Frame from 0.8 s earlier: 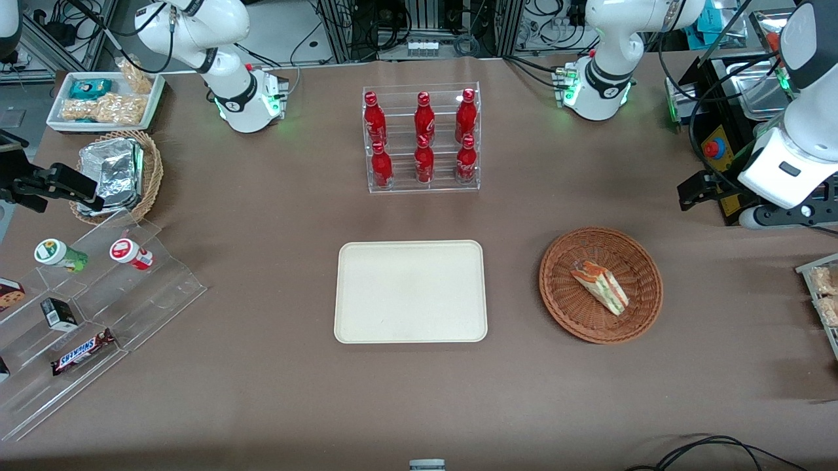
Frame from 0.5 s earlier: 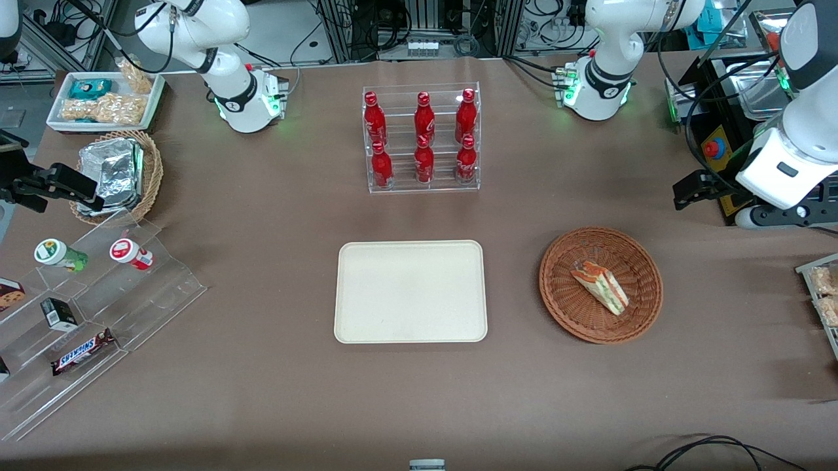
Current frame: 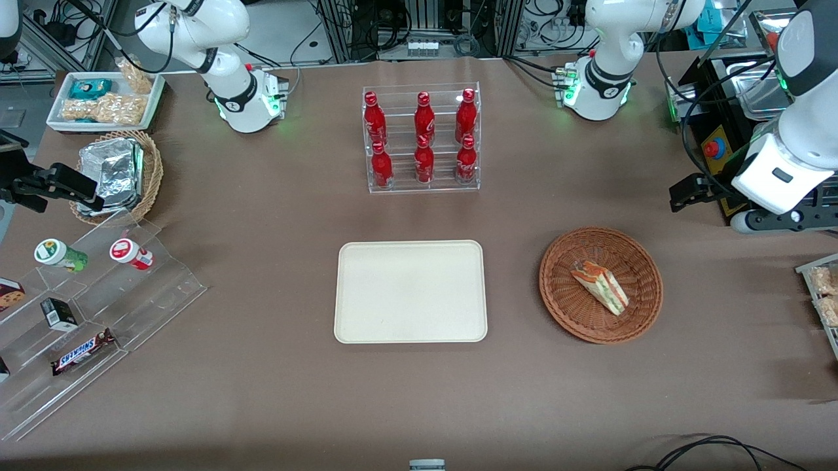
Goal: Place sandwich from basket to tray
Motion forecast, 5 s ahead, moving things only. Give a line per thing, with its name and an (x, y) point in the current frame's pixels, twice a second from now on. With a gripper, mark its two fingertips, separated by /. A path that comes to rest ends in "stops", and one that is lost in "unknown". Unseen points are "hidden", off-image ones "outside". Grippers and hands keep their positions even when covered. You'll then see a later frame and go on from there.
wrapped triangular sandwich: (601, 287) (601, 287) (601, 287) (601, 287) (602, 283) (586, 275) (508, 290) (442, 298) (418, 298) stops
gripper: (675, 207)/(726, 204) (646, 236)/(691, 233) (603, 271)/(638, 258) (589, 286)/(608, 257) (594, 281)/(602, 268) (596, 268)/(601, 261) (497, 273)/(503, 271) (429, 273)/(435, 272) (411, 280)/(416, 279) (396, 281)/(421, 276) (433, 258)/(475, 248)

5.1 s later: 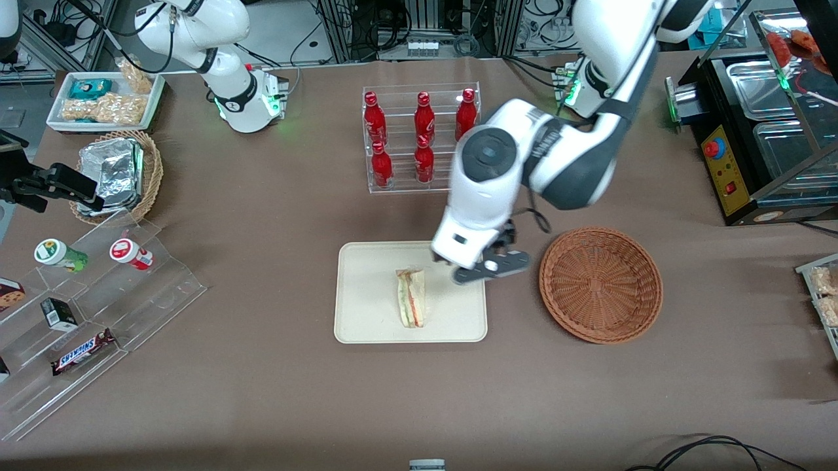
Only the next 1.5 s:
gripper: (450, 262)/(493, 251) (544, 270)/(585, 255) (614, 238)/(660, 227) (654, 214)/(705, 210)

